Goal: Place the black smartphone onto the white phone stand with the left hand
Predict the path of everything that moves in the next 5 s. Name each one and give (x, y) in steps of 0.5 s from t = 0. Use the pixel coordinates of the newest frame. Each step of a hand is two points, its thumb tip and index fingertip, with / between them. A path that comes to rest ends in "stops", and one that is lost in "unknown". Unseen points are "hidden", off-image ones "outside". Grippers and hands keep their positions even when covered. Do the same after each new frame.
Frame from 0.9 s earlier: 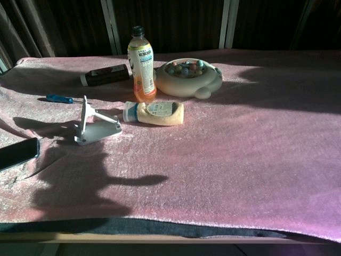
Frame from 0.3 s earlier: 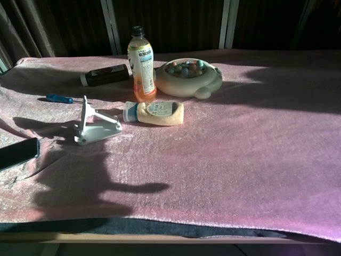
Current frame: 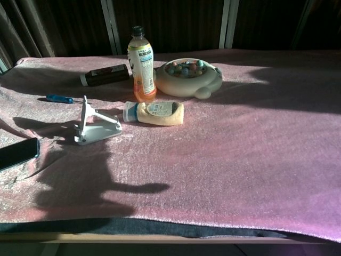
black smartphone: (14, 155) (14, 155) (14, 155) (14, 155) (13, 157) (12, 156) (12, 154) (12, 153) (12, 151) (8, 121) (3, 80)
black five-fingered robot hand: outside (7, 178)/(17, 139) (5, 175)/(12, 140) (5, 174)/(10, 145) (5, 171)/(12, 147) (6, 170)/(11, 147) (7, 168)/(11, 146) (8, 166)/(11, 145) (8, 164)/(10, 143) (5, 133)/(5, 109) (4, 87)/(7, 56)

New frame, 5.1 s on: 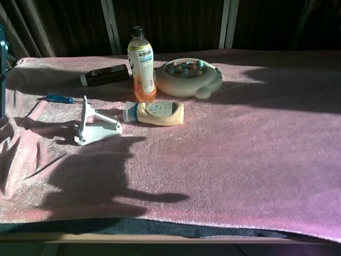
black smartphone: (2, 71) (50, 65) (68, 84) (73, 92) (78, 98) (79, 101) (80, 103) (81, 103) stops
black five-fingered robot hand: (4, 77)/(7, 45) (51, 68)/(55, 37) (67, 87)/(74, 58) (72, 94)/(78, 66) (78, 98)/(83, 74) (79, 102)/(83, 78) (80, 104)/(83, 79) (81, 105)/(84, 80) (81, 104)/(82, 74) (65, 101)/(66, 59) outside

